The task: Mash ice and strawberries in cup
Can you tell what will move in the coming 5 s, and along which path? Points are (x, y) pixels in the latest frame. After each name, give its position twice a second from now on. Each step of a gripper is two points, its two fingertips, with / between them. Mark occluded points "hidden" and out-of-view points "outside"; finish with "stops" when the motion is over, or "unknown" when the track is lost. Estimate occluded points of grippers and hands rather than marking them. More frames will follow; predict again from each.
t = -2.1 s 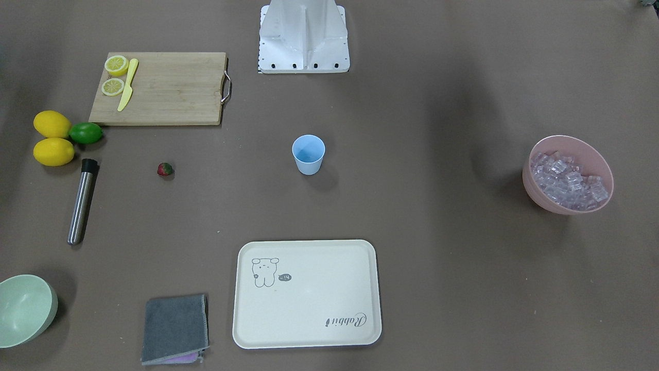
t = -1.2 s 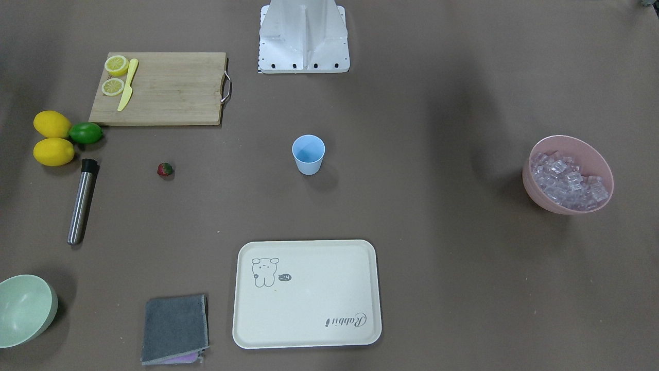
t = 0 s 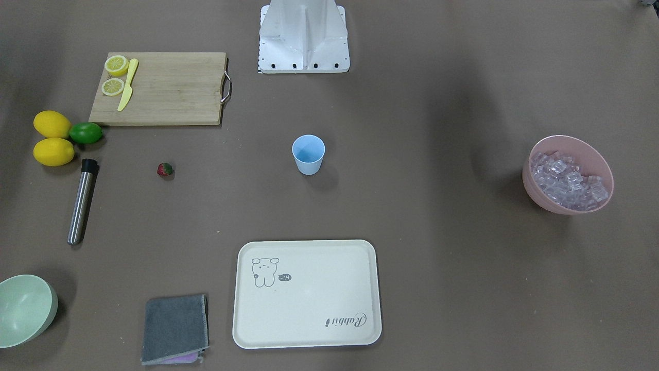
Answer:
robot's left gripper: outside outside outside (657, 144)/(615, 134) (627, 167)/(585, 155) (612, 180)/(570, 168) (607, 189)/(566, 177) (599, 189)/(560, 178) (596, 190)/(559, 179) (594, 191)/(561, 181) (586, 190)/(566, 185)

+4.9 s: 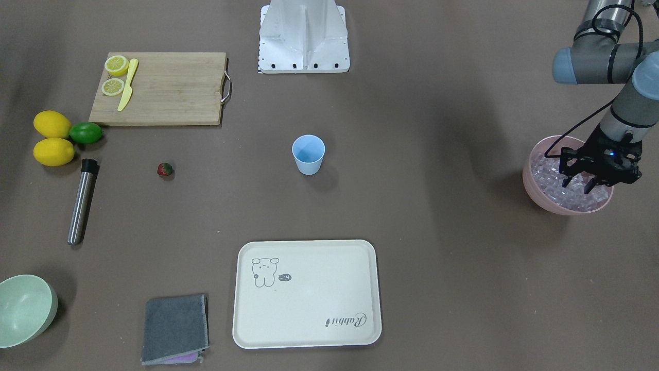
clear ice cube: (577, 183) (577, 183) (575, 177) (528, 171) (471, 163) (403, 150) (358, 143) (338, 144) (319, 145) hidden hidden
robot's left gripper: (587, 190)/(566, 184) (582, 189)/(569, 185) (582, 184)/(568, 180) (565, 176)/(551, 172) (491, 171)/(478, 167) (401, 156)/(388, 152) (351, 147)/(339, 144) (334, 147)/(322, 144) (323, 150)/(311, 147) (319, 152)/(307, 149) (347, 158)/(313, 150)

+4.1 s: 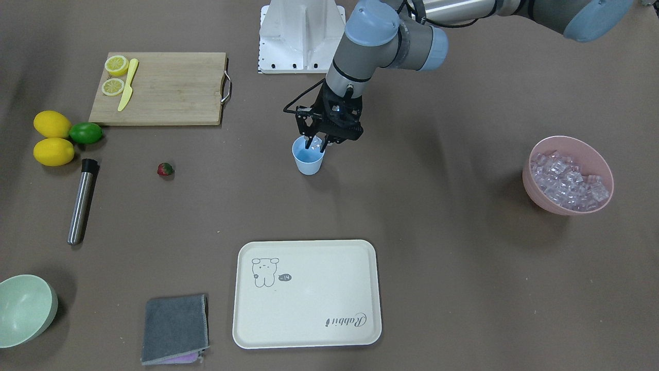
robot's left gripper: (322, 151)/(310, 148) (320, 153)/(307, 150) (360, 161)/(325, 152) (443, 163)/(407, 156) (514, 151)/(481, 152) (548, 148)/(516, 153) (560, 150)/(530, 156) (573, 155)/(544, 161) (575, 160)/(549, 166) (578, 166)/(554, 172) (576, 167)/(553, 172)

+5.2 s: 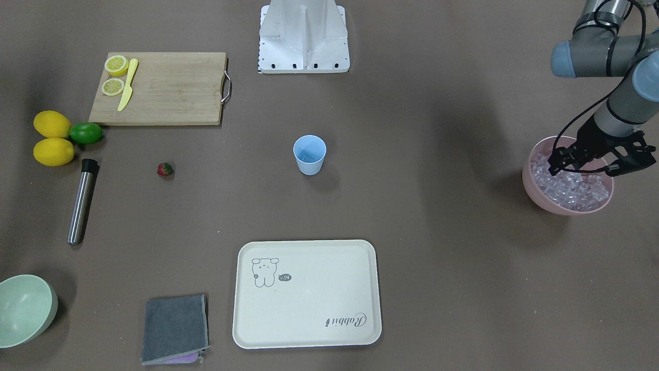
clear ice cube: (556, 167) (557, 168) (558, 169) (550, 168) (533, 165) (516, 163) (464, 158) (381, 150) (322, 146) (316, 152) (310, 158)
robot's left gripper: (575, 166)/(552, 172) (573, 166)/(553, 171) (570, 166)/(555, 170) (568, 168)/(556, 171) (563, 164)/(552, 167) (548, 161)/(536, 163) (456, 153)/(443, 153) (361, 144)/(348, 143) (328, 149)/(315, 147) (324, 148)/(311, 147) (326, 148)/(309, 147)

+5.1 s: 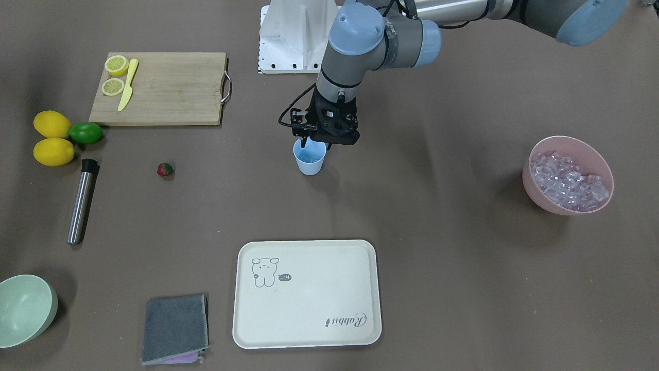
robot's left gripper: (327, 148)/(307, 146) (362, 153)/(325, 150) (474, 164)/(435, 159) (564, 156)/(523, 153) (584, 156)/(549, 164) (587, 158)/(556, 167) (589, 164)/(560, 173) (589, 167)/(561, 176) (585, 172)/(564, 179) (580, 176)/(572, 179) (580, 176)/(572, 178)

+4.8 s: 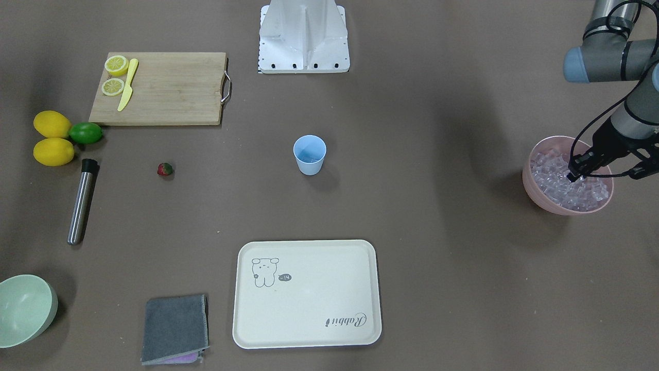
clear ice cube: (574, 177) (570, 174) (565, 170) (546, 161) (522, 154) (466, 153) (389, 142) (362, 142) (337, 141) (311, 140) (310, 153)
robot's left gripper: (581, 176)/(572, 179) (579, 174)/(570, 177) (571, 169)/(562, 172) (562, 162)/(553, 163) (526, 153)/(517, 154) (474, 153)/(464, 152) (397, 144)/(387, 142) (352, 144)/(342, 142) (333, 142)/(323, 140) (317, 142)/(306, 141) (318, 143)/(303, 141)

